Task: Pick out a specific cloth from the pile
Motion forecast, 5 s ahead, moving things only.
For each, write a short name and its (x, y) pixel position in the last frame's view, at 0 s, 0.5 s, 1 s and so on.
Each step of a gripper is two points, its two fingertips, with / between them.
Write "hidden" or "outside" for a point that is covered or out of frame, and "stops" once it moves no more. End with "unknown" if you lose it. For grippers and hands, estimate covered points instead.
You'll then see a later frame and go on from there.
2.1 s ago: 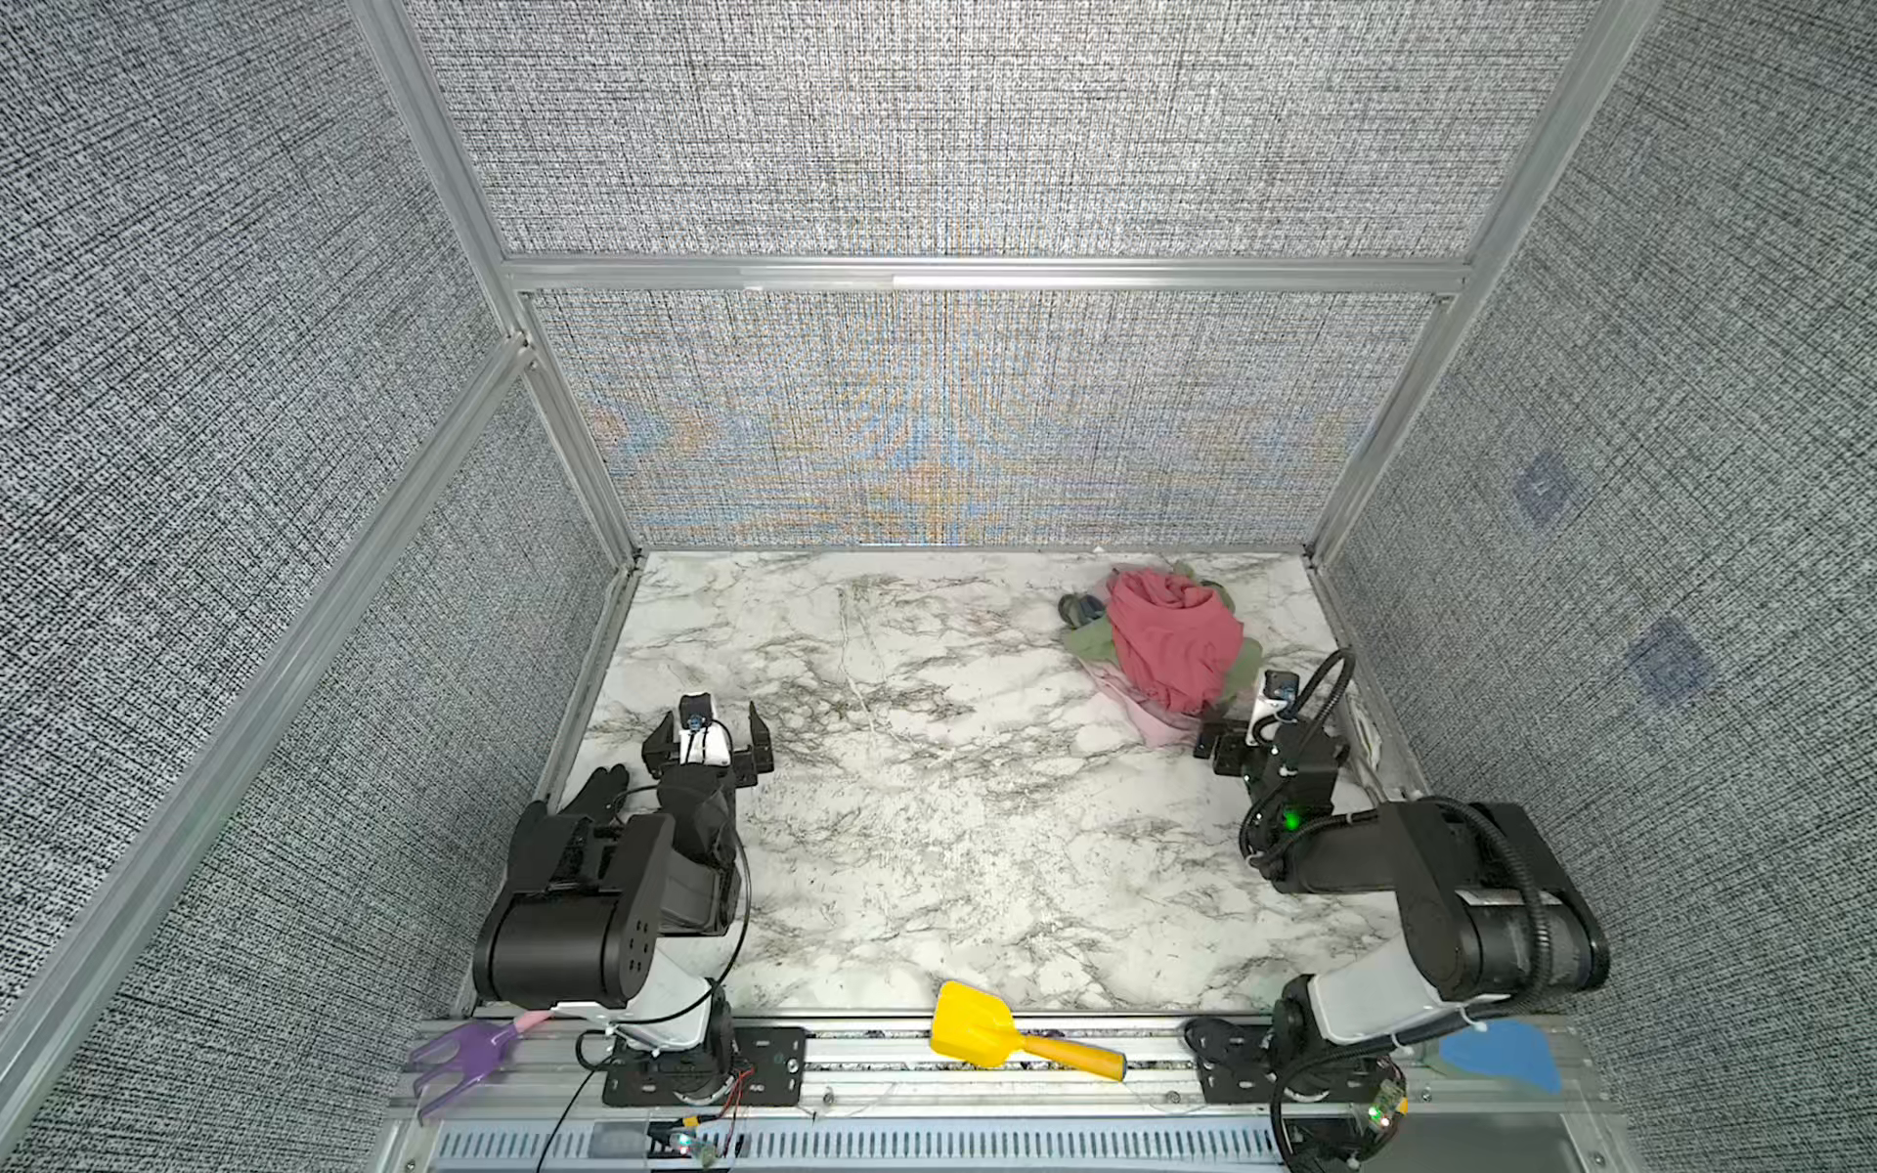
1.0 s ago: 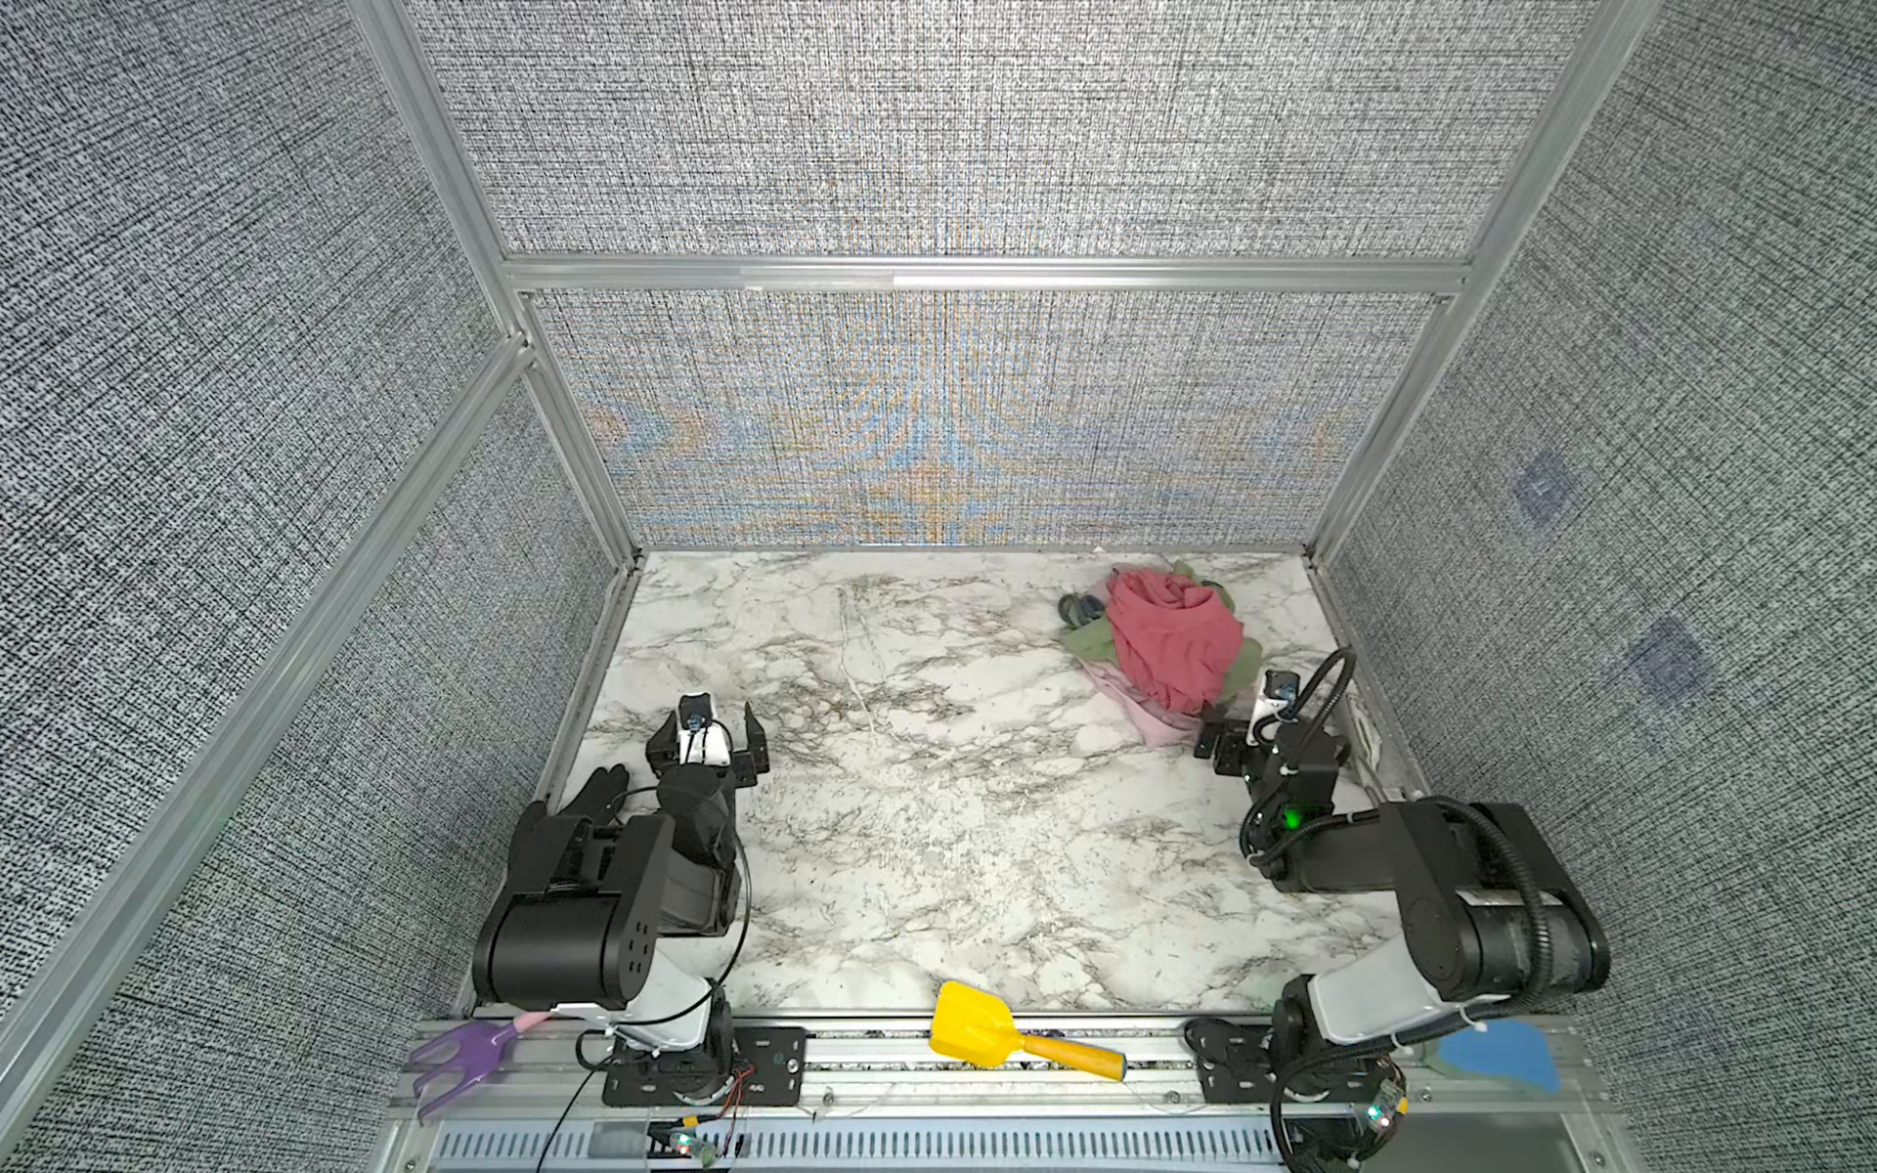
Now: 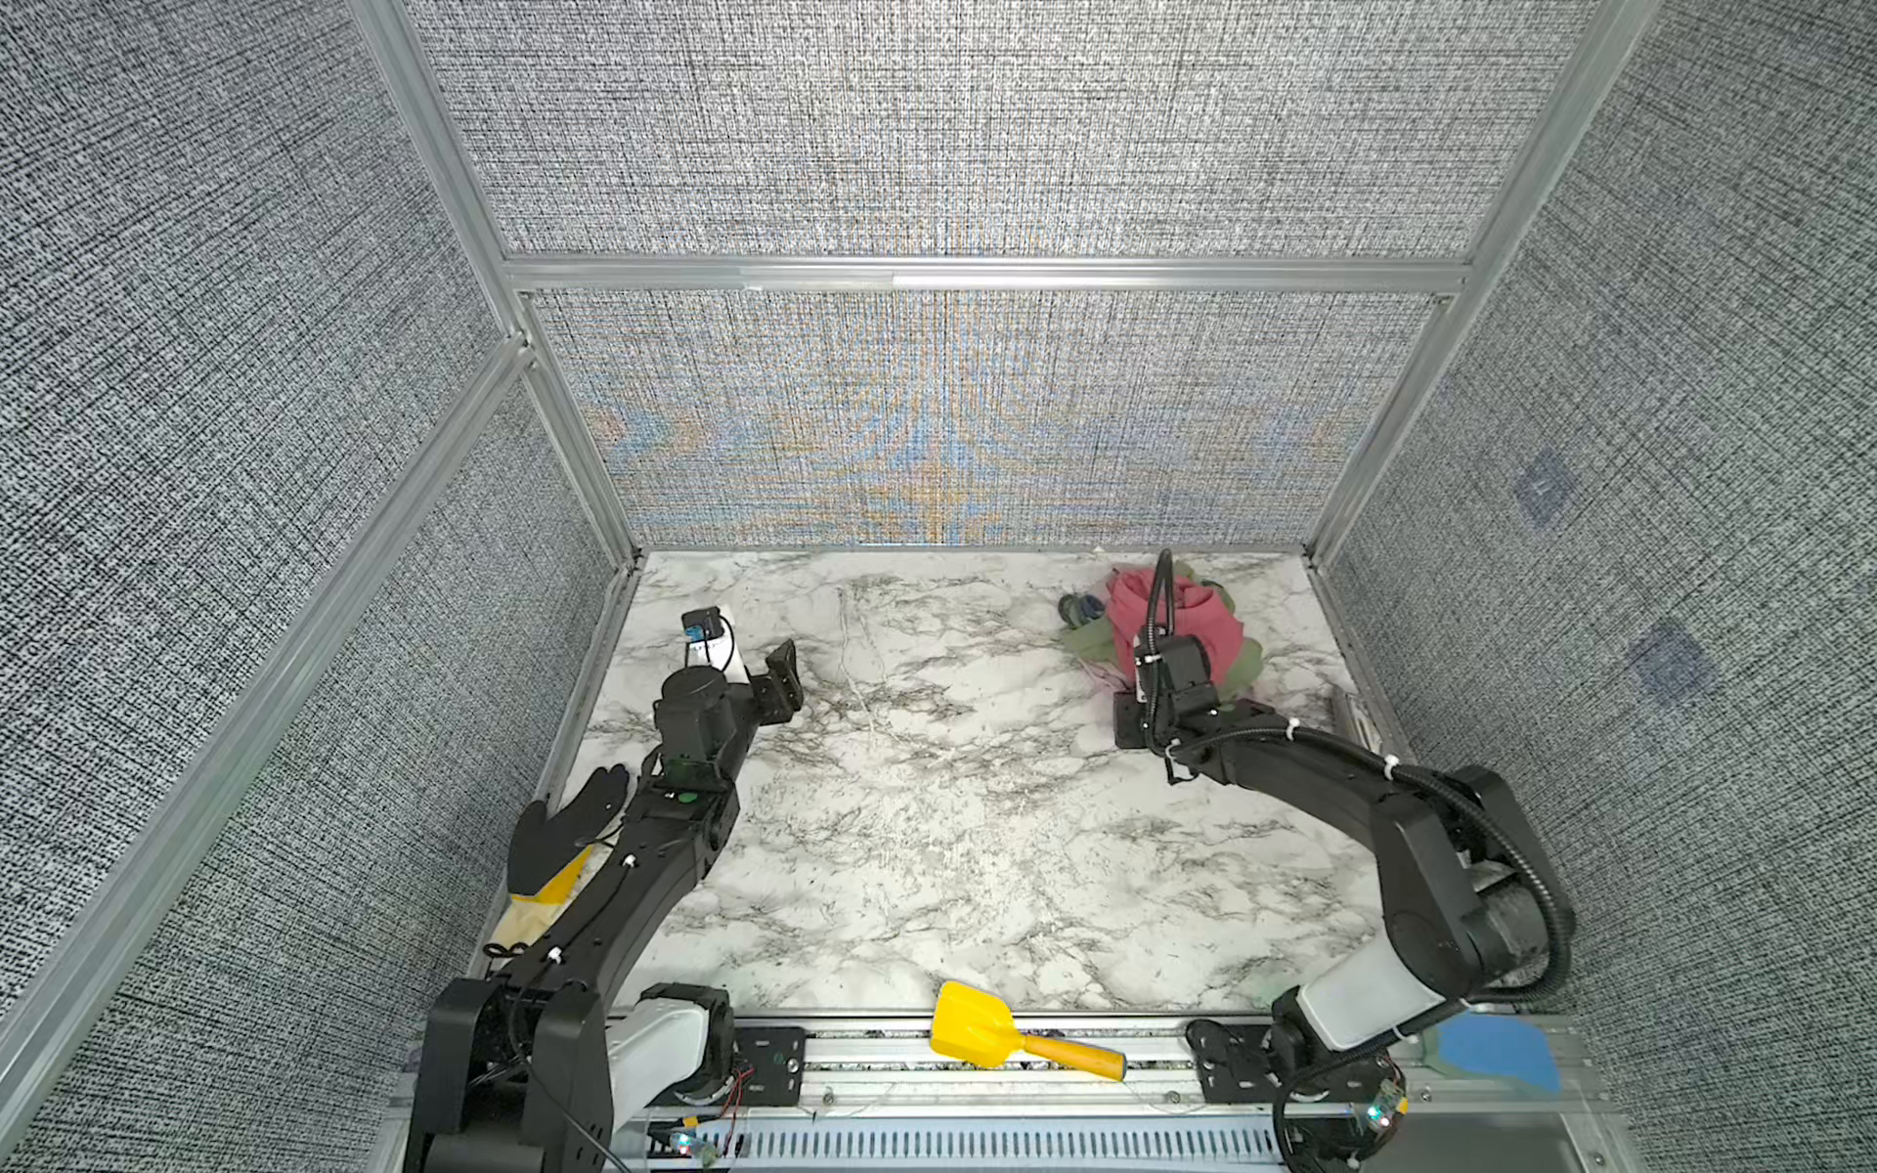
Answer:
pink cloth: (1161, 692) (1161, 692) (1161, 686) (1171, 657) (1178, 635) (1177, 626) (1143, 620) (1105, 597) (982, 628) (913, 682) (845, 736)
red cloth: (1173, 636) (1173, 636) (1176, 630) (1183, 606) (1236, 604) (1280, 625) stops
olive green cloth: (1161, 639) (1161, 639) (1161, 639) (1161, 634) (1190, 629) (1229, 642) (1233, 638) (1221, 631) stops
robot's left gripper: (740, 653)/(791, 645) (742, 665)/(793, 657) (743, 668)/(793, 659) (739, 665)/(789, 656) (738, 657)/(789, 648) (737, 652)/(789, 644) (737, 649)/(789, 641) (711, 623)/(766, 612) (672, 637)/(732, 622) (646, 664)/(711, 647) (678, 664)/(739, 651)
robot's right gripper: (1121, 712)/(1155, 711) (1131, 704)/(1152, 705) (1141, 689)/(1141, 689) (1191, 633)/(1192, 633) (1207, 578)/(1208, 578) (1208, 508)/(1209, 508) (1222, 427)/(1223, 427) (1119, 380)/(1119, 380) (929, 458)/(929, 458) (757, 594)/(758, 594) (753, 680)/(778, 672)

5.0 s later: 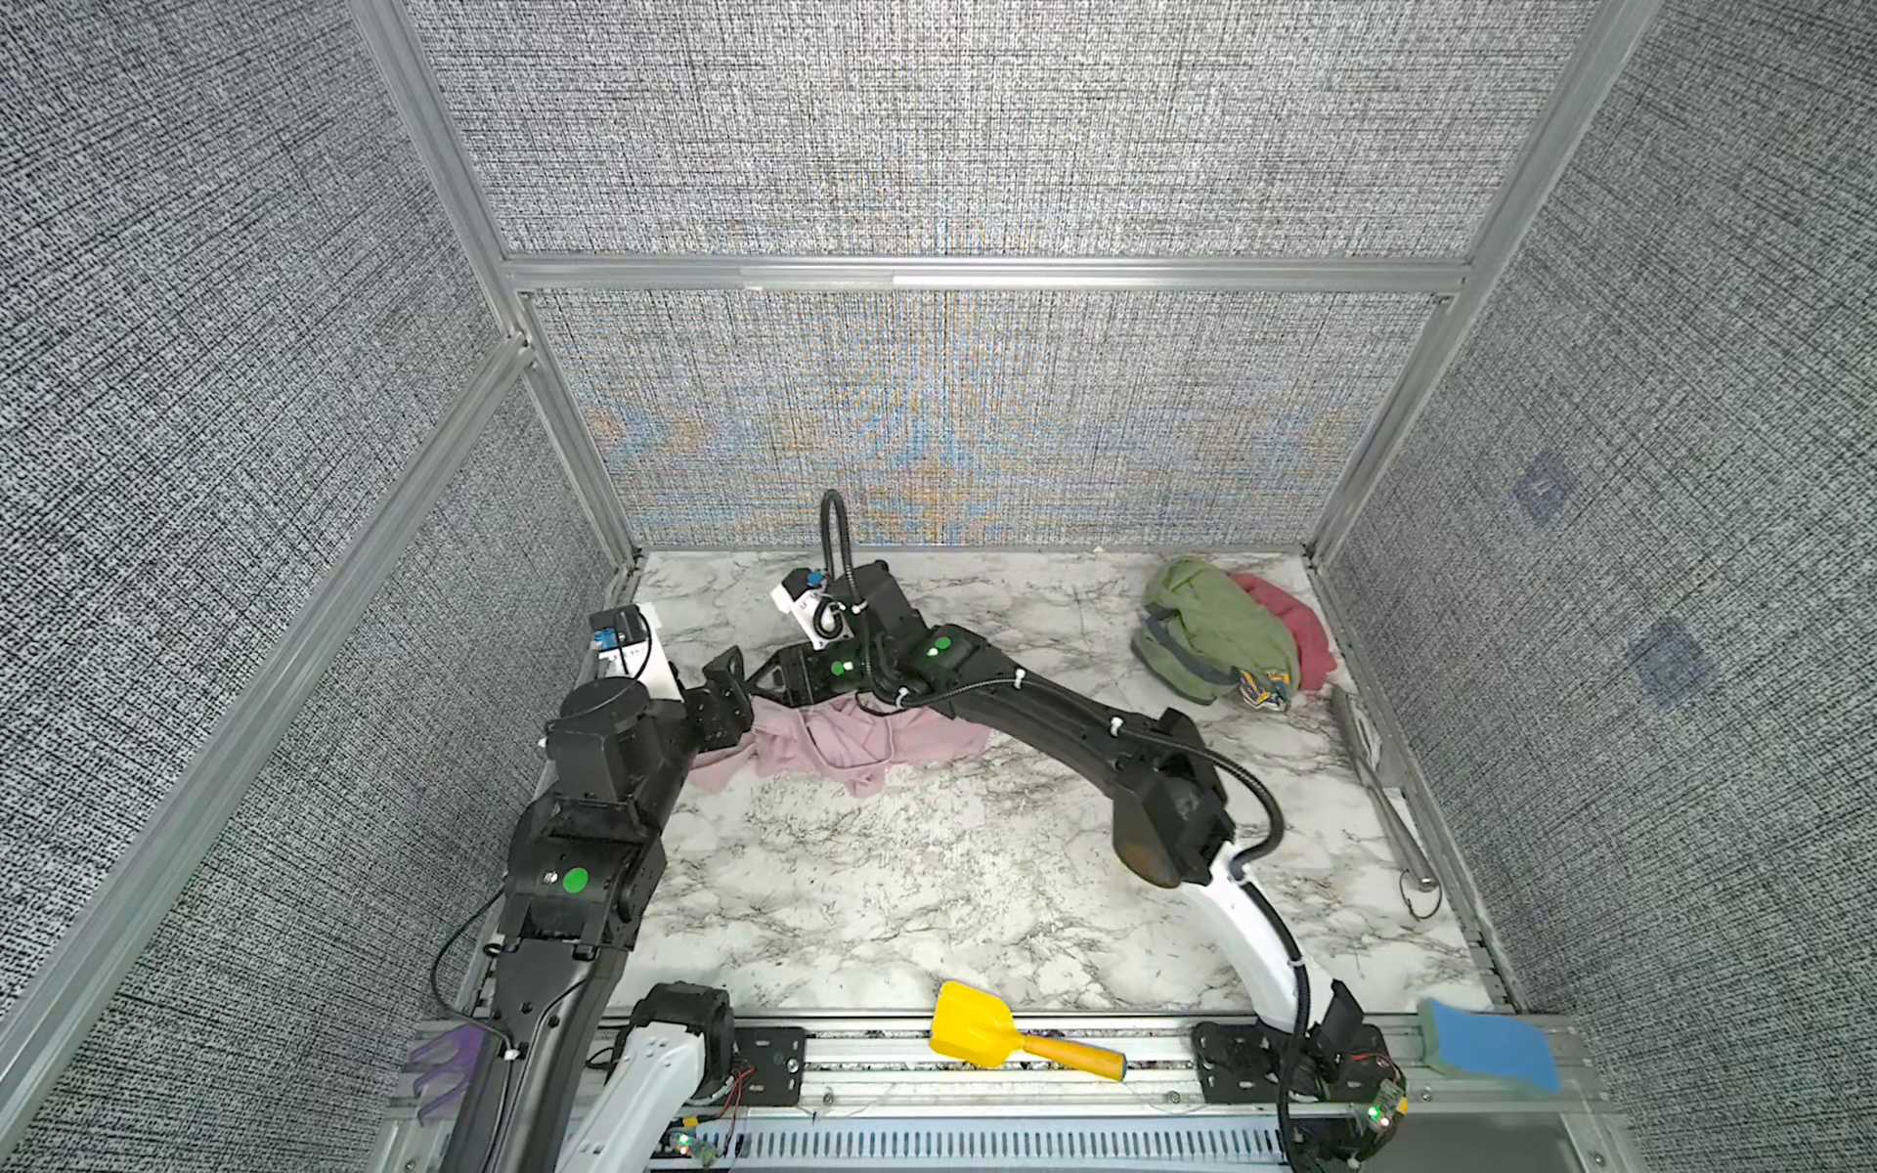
pink cloth: (845, 736) (848, 727) (848, 727) (848, 727) (848, 727) (856, 724) (890, 710) (893, 700) (883, 712) stops
robot's left gripper: (678, 664)/(739, 651) (840, 672)/(888, 676) (957, 679)/(996, 687) (964, 691)/(1005, 701) (960, 693)/(994, 701) (975, 688)/(978, 689) (977, 600)/(980, 601) (828, 622)/(831, 621) (765, 713)/(768, 712) (748, 697)/(781, 683) (940, 694)/(975, 703)
robot's right gripper: (753, 680)/(778, 672) (967, 673)/(995, 670) (1113, 724)/(1147, 727) (1131, 737)/(1164, 741) (1130, 738)/(1163, 742) (1130, 731)/(1163, 735) (1126, 718)/(1158, 722) (1115, 708)/(1146, 713) (1107, 707)/(1137, 712) (1115, 709)/(1146, 712) (1117, 723)/(1147, 727)

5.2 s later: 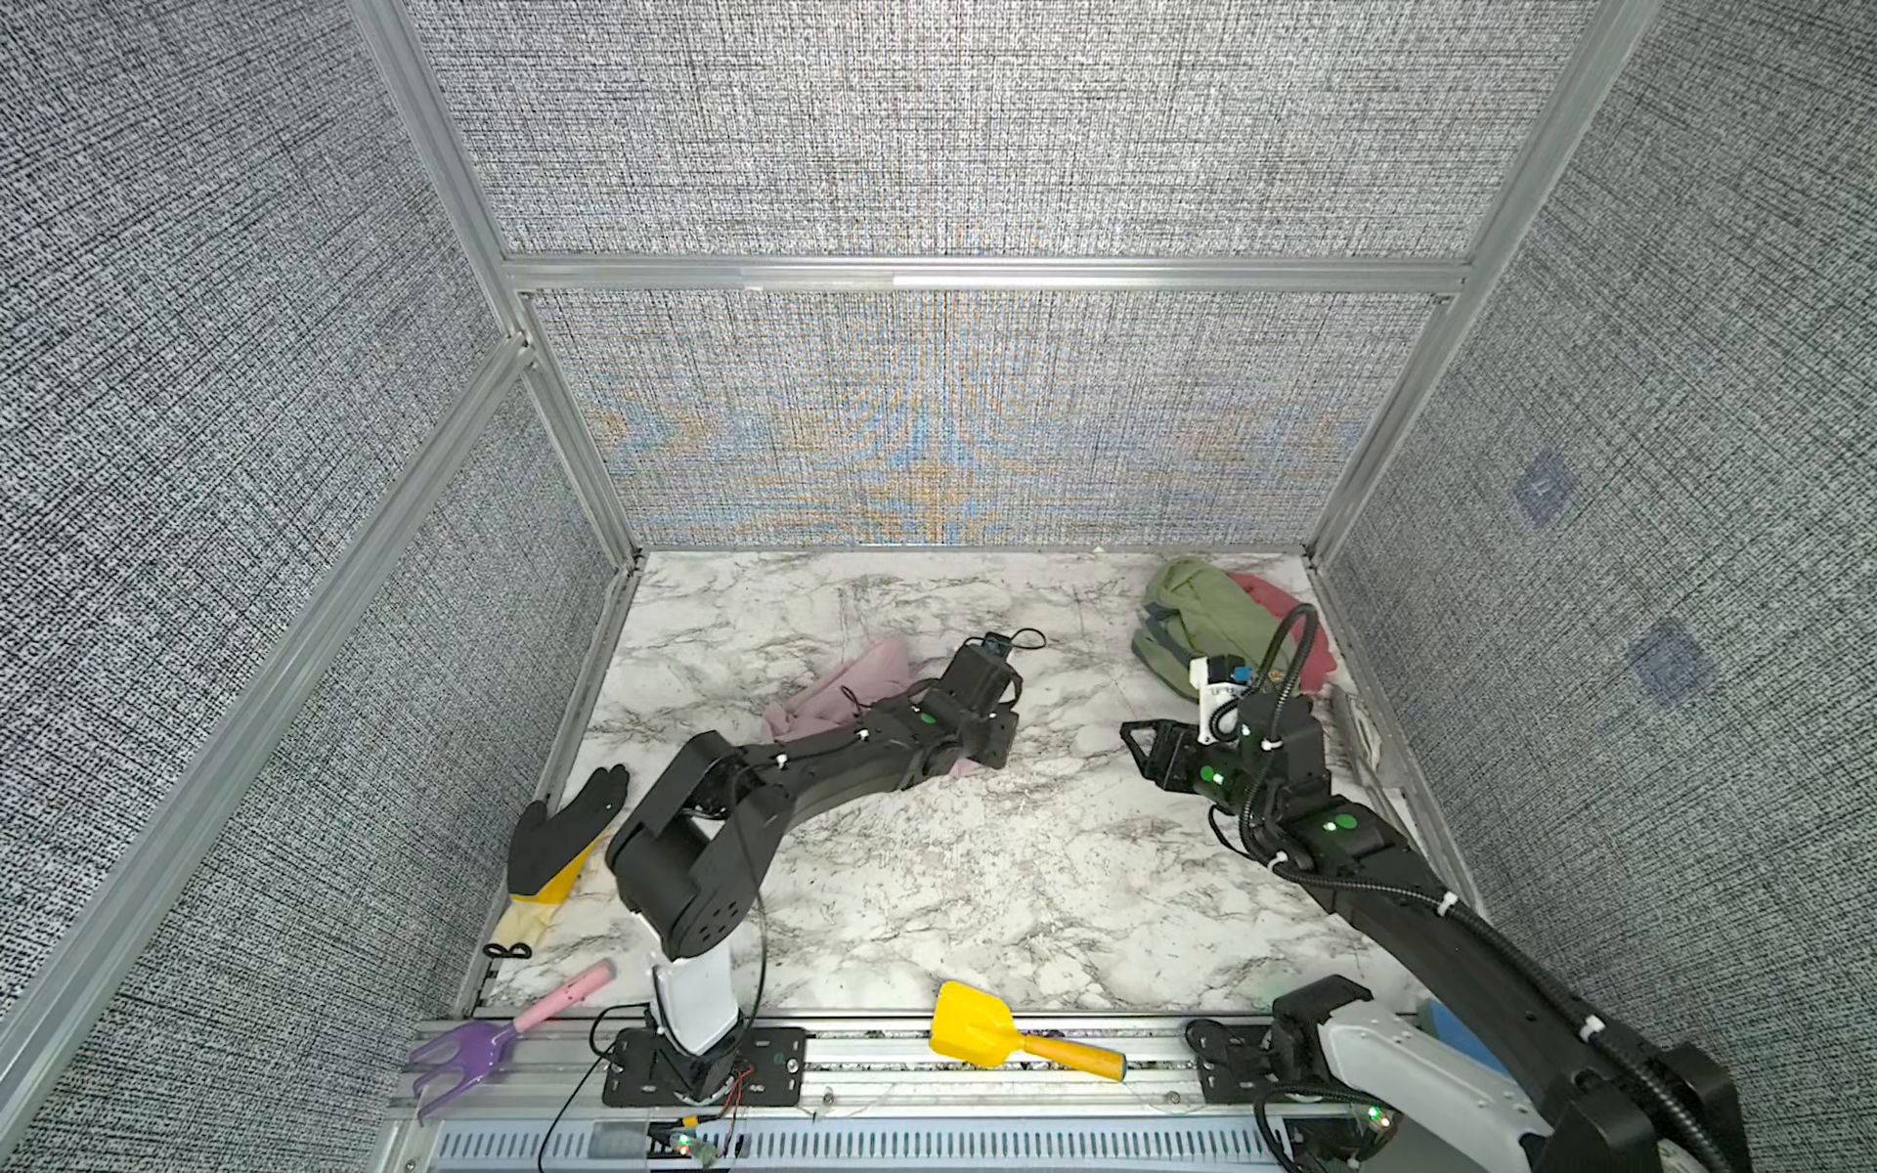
pink cloth: (871, 718) (871, 718) (869, 717) (869, 717) (867, 724) (846, 723) (824, 721) stops
robot's left gripper: (977, 717)/(1010, 728) (956, 737)/(993, 749) (965, 743)/(968, 744) (968, 706)/(971, 706) (857, 654)/(860, 654) (758, 730)/(760, 729) (750, 737)/(752, 736) (743, 724)/(759, 717) (776, 695)/(796, 691) (818, 710)/(840, 705) (813, 725)/(838, 719)

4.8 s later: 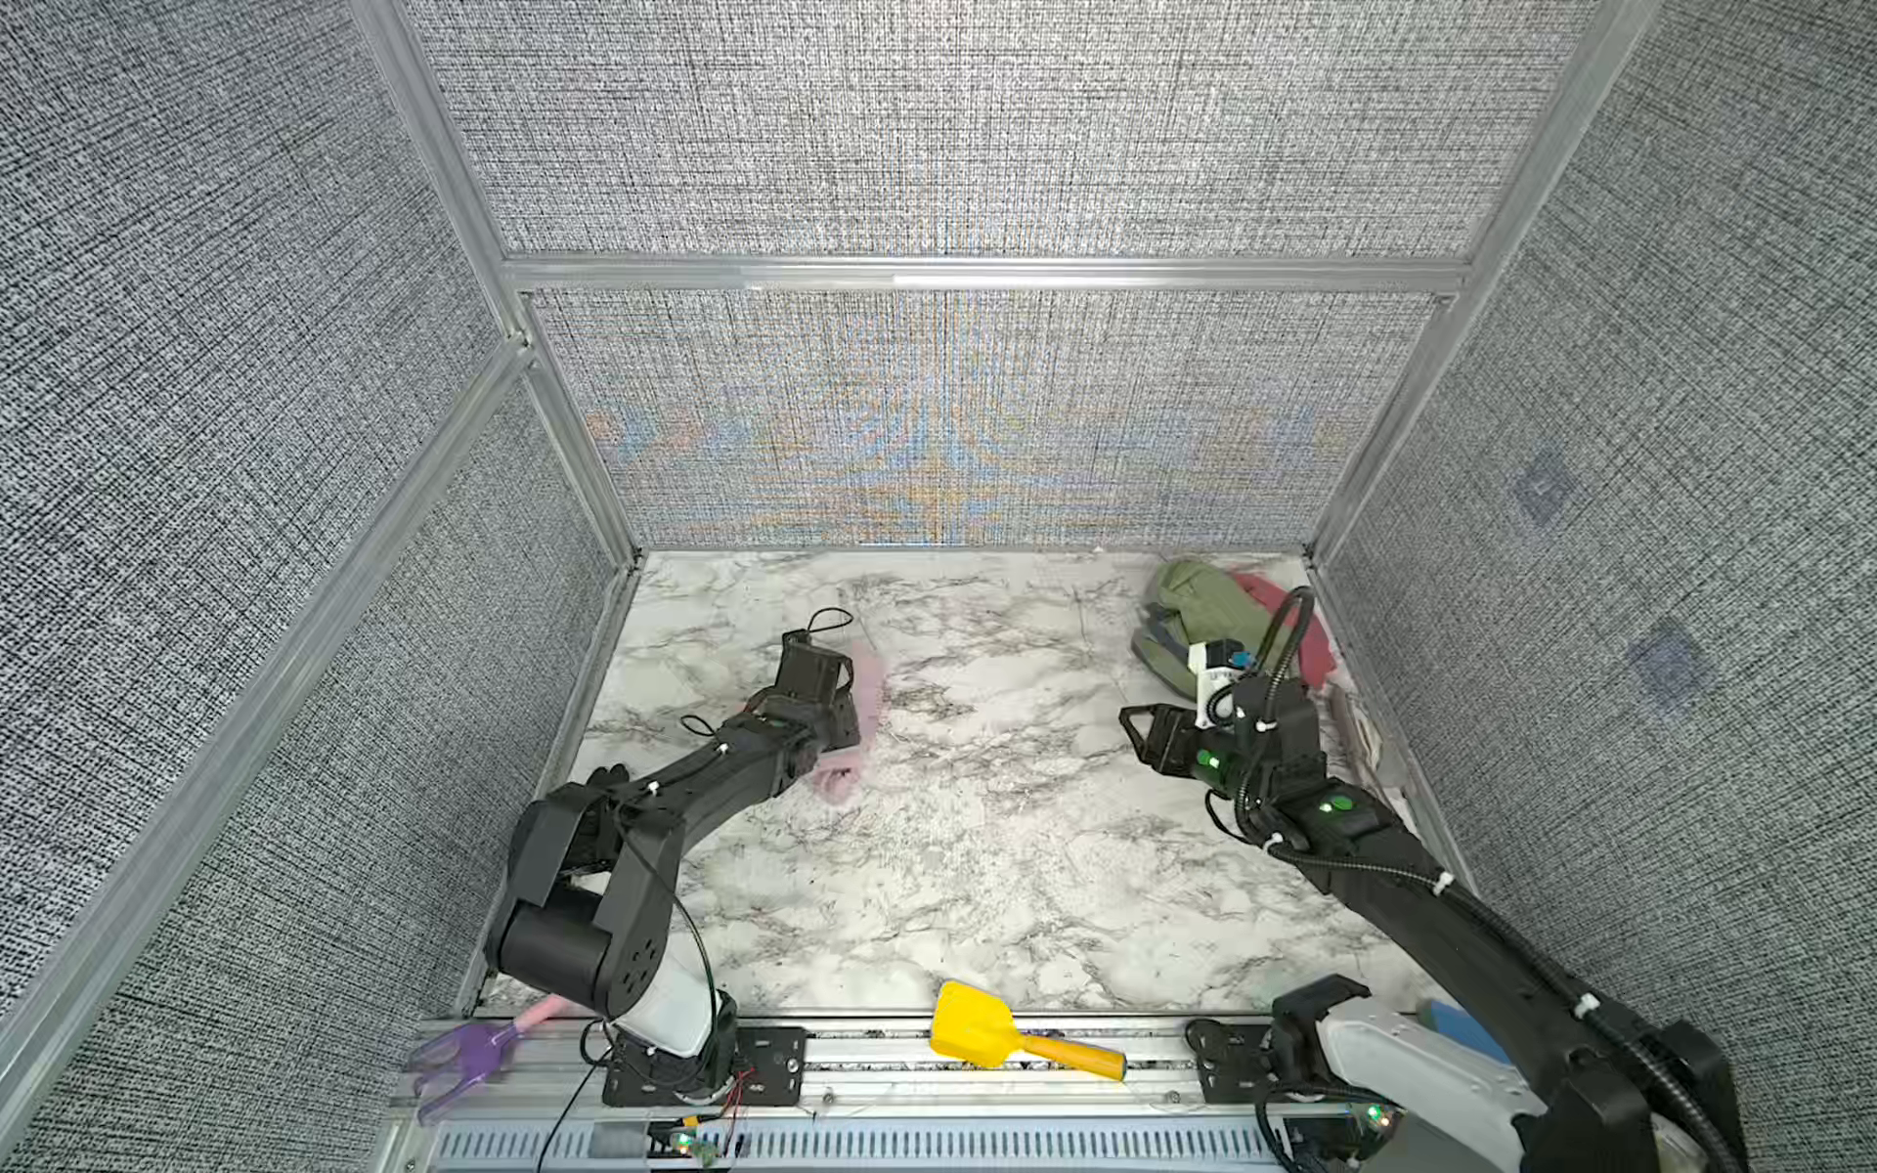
pink cloth: (830, 721) (805, 717) (760, 690) (726, 662) stops
robot's left gripper: (817, 718)/(843, 713) (787, 725)/(811, 716) (744, 704)/(766, 692) (714, 664)/(736, 652) (731, 656)/(758, 647) (708, 686)/(754, 679) (664, 723)/(717, 707) (671, 725)/(726, 715) (682, 726)/(736, 718) (680, 710)/(738, 702) (675, 712)/(751, 703)
robot's right gripper: (1122, 714)/(1153, 719) (1106, 715)/(1137, 720) (1097, 706)/(1128, 711) (1098, 694)/(1130, 700) (1130, 677)/(1167, 680) (1230, 692)/(1300, 708) (1251, 705)/(1326, 726) (1243, 705)/(1320, 723) (1213, 716)/(1289, 725) (1213, 701)/(1286, 708) (1206, 704)/(1278, 709)

